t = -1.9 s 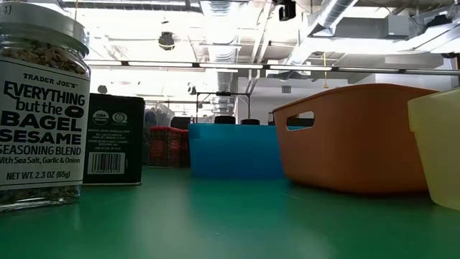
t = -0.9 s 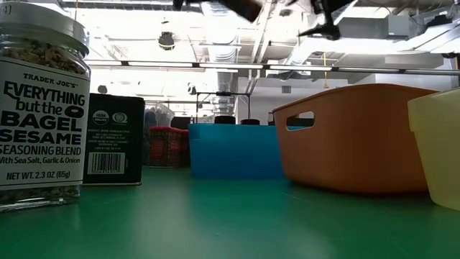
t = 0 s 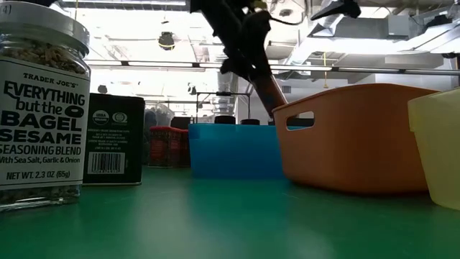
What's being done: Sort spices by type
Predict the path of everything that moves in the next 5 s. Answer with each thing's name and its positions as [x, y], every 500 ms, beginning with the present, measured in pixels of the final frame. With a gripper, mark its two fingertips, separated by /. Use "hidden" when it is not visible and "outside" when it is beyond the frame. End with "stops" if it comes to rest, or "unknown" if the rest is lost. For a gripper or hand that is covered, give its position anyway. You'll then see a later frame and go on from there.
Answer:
brown spice jar with black lid: [269, 94] [265, 130] [266, 142] stops
robot's left gripper: [261, 84]/[269, 76] [260, 111]/[267, 107] [250, 122]/[256, 118] [249, 93]/[260, 86] [215, 76]/[225, 67] [118, 42]/[110, 19] [86, 20]/outside outside outside outside outside
robot's right gripper: outside/[311, 20] outside/[311, 21] outside/[304, 20] outside/[323, 5] outside/[334, 13] outside/[316, 25] outside/[318, 23] outside/[326, 23] [305, 14]/[329, 40] outside/[326, 22] outside/[313, 12]

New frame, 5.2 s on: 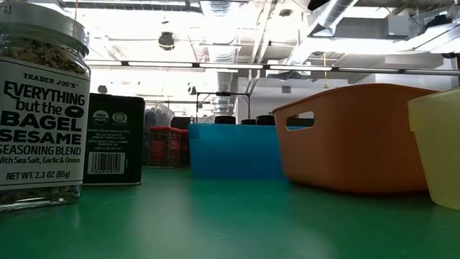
bagel seasoning jar with white lid: hidden hidden hidden hidden hidden hidden hidden hidden hidden [195, 50] [207, 93]
robot's left gripper: outside outside outside outside outside outside outside outside [35, 11]/outside [187, 53]/[193, 40] [220, 85]/[218, 74]
robot's right gripper: outside/[311, 11] outside/[310, 13] outside/[308, 14] outside/[302, 16] outside/[302, 17] outside/[302, 17] outside/[302, 16] outside/[302, 16] outside/[312, 15] [299, 30]/[308, 48] [301, 36]/[324, 52]

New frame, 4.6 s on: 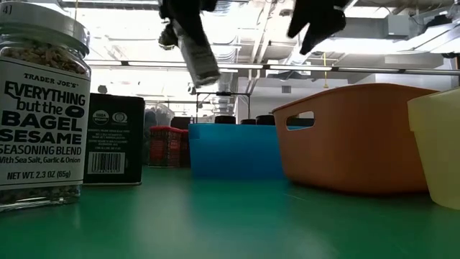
bagel seasoning jar with white lid: [195, 50] [210, 104] [213, 122] [213, 131] [213, 138] stops
bagel seasoning jar with white lid: [42, 107] [42, 107] [42, 107] [42, 107] [42, 107] [41, 107] [41, 107] [34, 105] [144, 69] [239, 45] [241, 81]
robot's left gripper: [200, 59]/[204, 46] [220, 97]/[217, 89] [214, 129]/[210, 127] [205, 58]/[205, 41] outside [105, 45]/outside [101, 73]/outside [80, 101]/outside [157, 82]/[135, 64] [246, 45]/[253, 26] [255, 89]/[262, 79]
robot's right gripper: [291, 39]/[304, 56] [306, 37]/[329, 51] [308, 39]/[326, 51] [325, 24]/[340, 36] [339, 5]/[346, 27] [341, 8]/[345, 31] outside/[339, 23] outside/[339, 23] outside/[341, 25] [348, 1]/[354, 27] [340, 10]/[350, 34]

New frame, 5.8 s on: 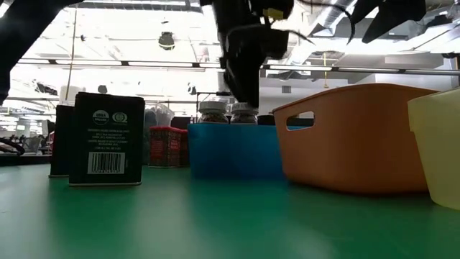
dark green spice tin: hidden hidden hidden hidden hidden hidden hidden hidden [362, 109] [382, 99] [406, 86]
robot's left gripper: [250, 112]/[255, 107] [226, 71]/[233, 65] [166, 90]/[175, 88] [156, 96]/[174, 95] [147, 114]/[168, 113] [158, 85]/[179, 77] [143, 81]/[162, 75] [140, 82]/[158, 76] [135, 79]/[151, 75] stops
robot's right gripper: [350, 24]/[363, 43] [355, 27]/[367, 46] [343, 31]/[356, 48] [333, 31]/[347, 48] [350, 50]/[365, 62] [332, 92]/[349, 100] [339, 131]/[355, 132] [348, 147]/[359, 146] [358, 118]/[364, 119] [363, 55]/[370, 64] [397, 69]/[407, 77]

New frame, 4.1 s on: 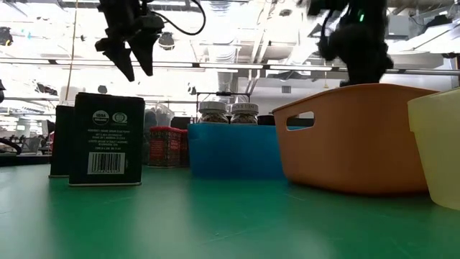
dark green spice tin: [362, 109] [387, 97] [406, 86] hidden hidden hidden hidden hidden hidden hidden hidden
robot's left gripper: [135, 79]/[151, 75] [136, 81]/[152, 77] [137, 80]/[153, 77] [138, 80]/[154, 76] [138, 80]/[154, 75] [132, 66]/[135, 44] [99, 60]/[62, 27] [100, 75]/[61, 49] [106, 75]/[72, 49] [100, 78]/[66, 56] [109, 78]/[77, 58]
robot's right gripper: [356, 101]/[363, 104] [371, 53]/[380, 64] [401, 81]/[411, 88] [402, 119]/[414, 120] [381, 84]/[399, 94] [345, 74]/[361, 83] [328, 72]/[342, 83] [334, 71]/[348, 82] [321, 91]/[335, 97] [304, 106]/[320, 112] [295, 126]/[313, 130]

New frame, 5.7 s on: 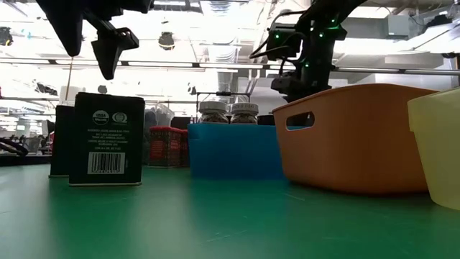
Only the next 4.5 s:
dark green spice tin: hidden hidden [327, 117] [347, 104] [367, 92] [379, 85] hidden hidden hidden hidden
dark green spice tin: [73, 142] [73, 142] [73, 142] [73, 142] [73, 142] [73, 142] [73, 142] [73, 142] [71, 142] [63, 141]
robot's left gripper: [110, 79]/[79, 59] [111, 80]/[81, 62] [114, 80]/[85, 65] [129, 85]/[115, 79] [141, 90]/[139, 85] [139, 89]/[134, 79] [128, 78]/[104, 56] [95, 104]/[39, 87] [96, 125]/[46, 121] [78, 125]/[55, 122]
robot's right gripper: [295, 132]/[310, 134] [303, 132]/[313, 134] [314, 107]/[323, 110] [337, 45]/[347, 59] [364, 43]/[377, 59] [359, 69]/[374, 81] [345, 56]/[362, 72] [346, 39]/[361, 54] stops

